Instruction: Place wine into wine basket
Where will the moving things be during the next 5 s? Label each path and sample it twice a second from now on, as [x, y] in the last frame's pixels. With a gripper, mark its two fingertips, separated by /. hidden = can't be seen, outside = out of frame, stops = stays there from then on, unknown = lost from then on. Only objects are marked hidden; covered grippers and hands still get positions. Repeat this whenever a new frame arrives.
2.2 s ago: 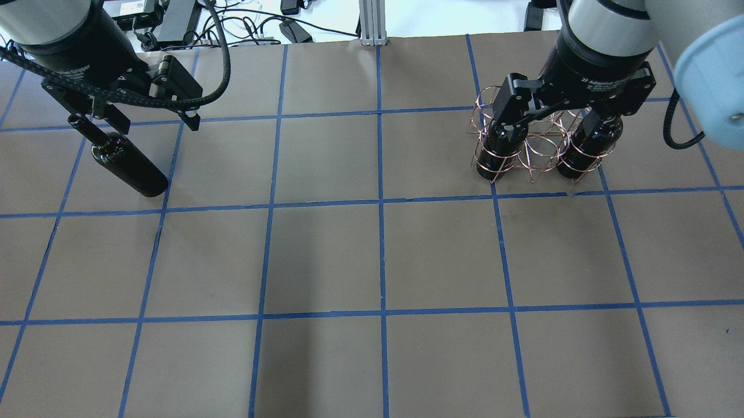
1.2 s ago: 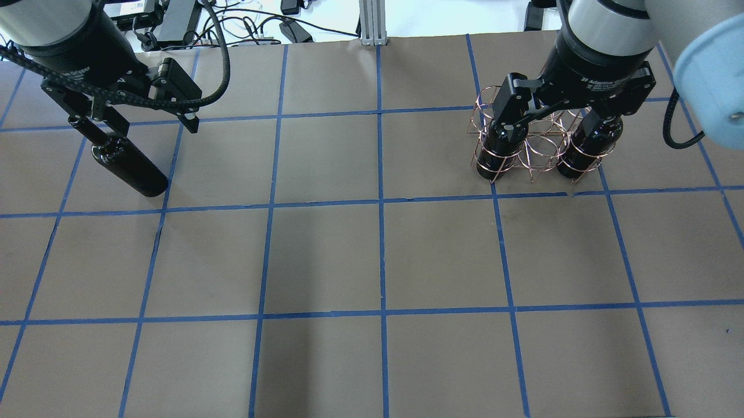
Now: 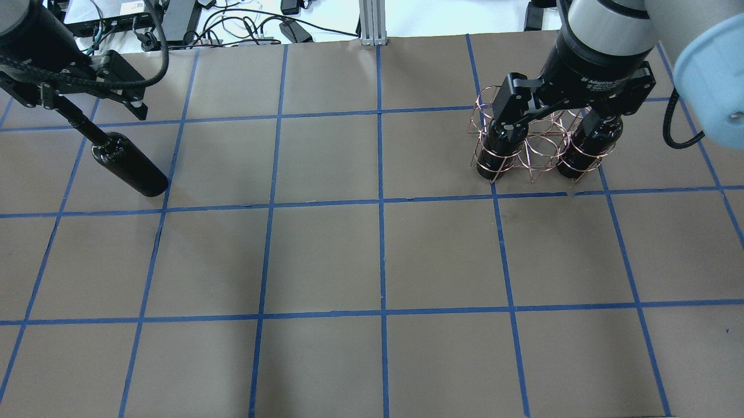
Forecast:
dark wine bottle: [126, 161] [126, 161] [126, 161] [126, 161] [126, 161] [125, 161] [124, 160] [128, 151] [181, 142] [257, 172] [323, 216]
robot's left gripper: [77, 116]/[137, 113] [42, 103]/[95, 99] [49, 106]/[99, 105] [63, 115]/[109, 113] [70, 123]/[112, 121] [76, 133]/[108, 132] [82, 135]/[103, 133] [87, 127]/[103, 126] [148, 112]/[165, 110] [246, 140]/[264, 140] [305, 191]/[323, 193]

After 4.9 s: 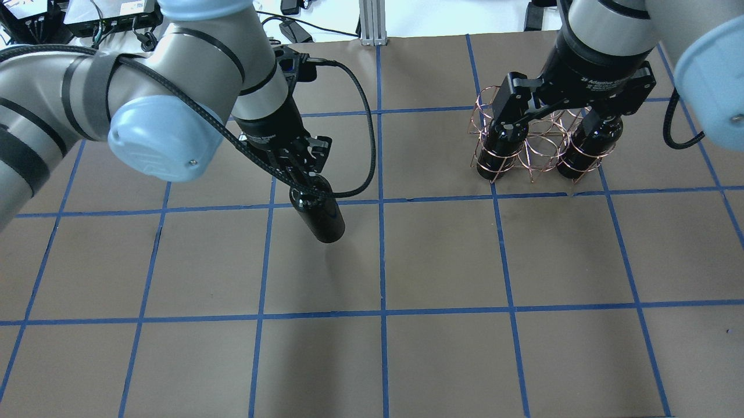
dark wine bottle: [316, 207] [338, 239] [344, 248] [347, 251] stops
robot's left gripper: [293, 179]/[311, 181] [319, 213]/[337, 216] [324, 221]/[342, 224] [328, 222]/[345, 226] [328, 221]/[355, 227] [292, 187]/[346, 193] [182, 131]/[237, 123] [113, 124]/[172, 116] [108, 130]/[167, 127] [114, 136]/[173, 134] [117, 138]/[176, 135]
robot's right gripper: [512, 138]/[582, 133] [512, 142]/[582, 138] [511, 144]/[581, 139] [510, 144]/[580, 138] [511, 145]/[581, 140] [511, 145]/[580, 139] [462, 137]/[529, 137] [335, 166]/[394, 172] [325, 216]/[376, 222] [327, 221]/[373, 227] [342, 226]/[358, 228]

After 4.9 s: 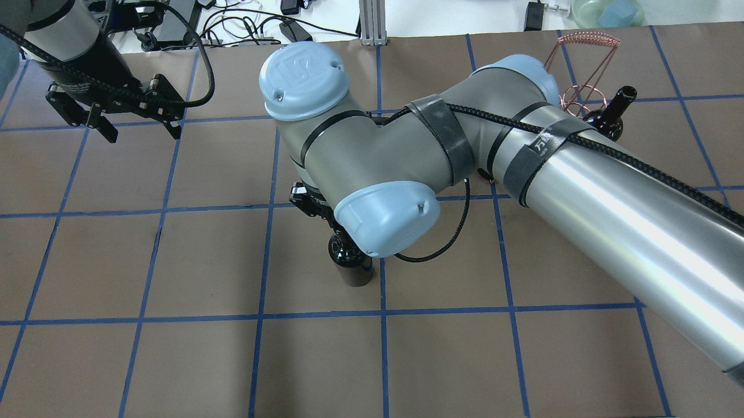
dark wine bottle: [351, 253] [351, 253] [351, 253] [351, 253] [351, 253] [391, 242] [438, 228] [541, 194] [581, 167] [580, 119] [570, 99]
robot's left gripper: [117, 138]/[176, 134] [117, 140]/[176, 137] [116, 145]/[175, 143] [117, 148]/[176, 146] [116, 149]/[175, 147] [117, 153]/[176, 151] stops
robot's right gripper: [336, 224]/[365, 228] [344, 226]/[352, 227] [334, 225]/[361, 228] [331, 230]/[366, 235] [339, 235]/[359, 237] [346, 227]/[365, 229] [422, 206]/[443, 206] [552, 163]/[575, 159] [609, 96]/[632, 92] [593, 62]/[615, 58] [583, 65]/[604, 62]

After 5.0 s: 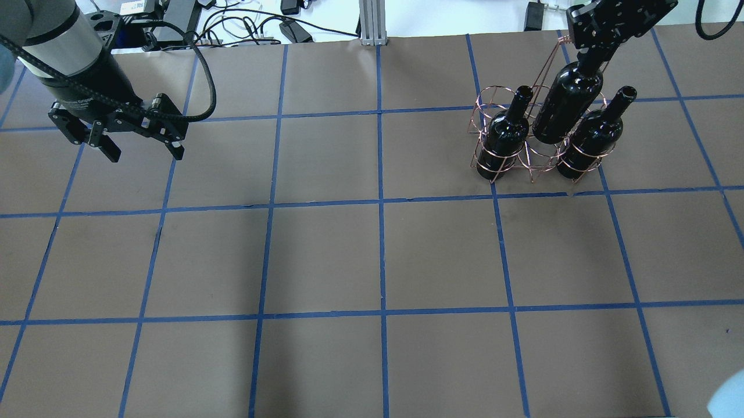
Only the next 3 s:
dark wine bottle: [570, 99] [564, 108] [552, 129] stops
robot's left gripper: [120, 158]/[179, 156] [121, 157]/[179, 155] [121, 157]/[180, 155] [123, 158]/[181, 156] [127, 157]/[185, 155] [150, 134]/[208, 134] [149, 127]/[209, 128]
robot's right gripper: [583, 65]/[604, 61] [578, 75]/[598, 71] [564, 98]/[582, 94] [560, 99]/[579, 95] [572, 74]/[631, 61] [574, 90]/[646, 85] [541, 108]/[612, 107]

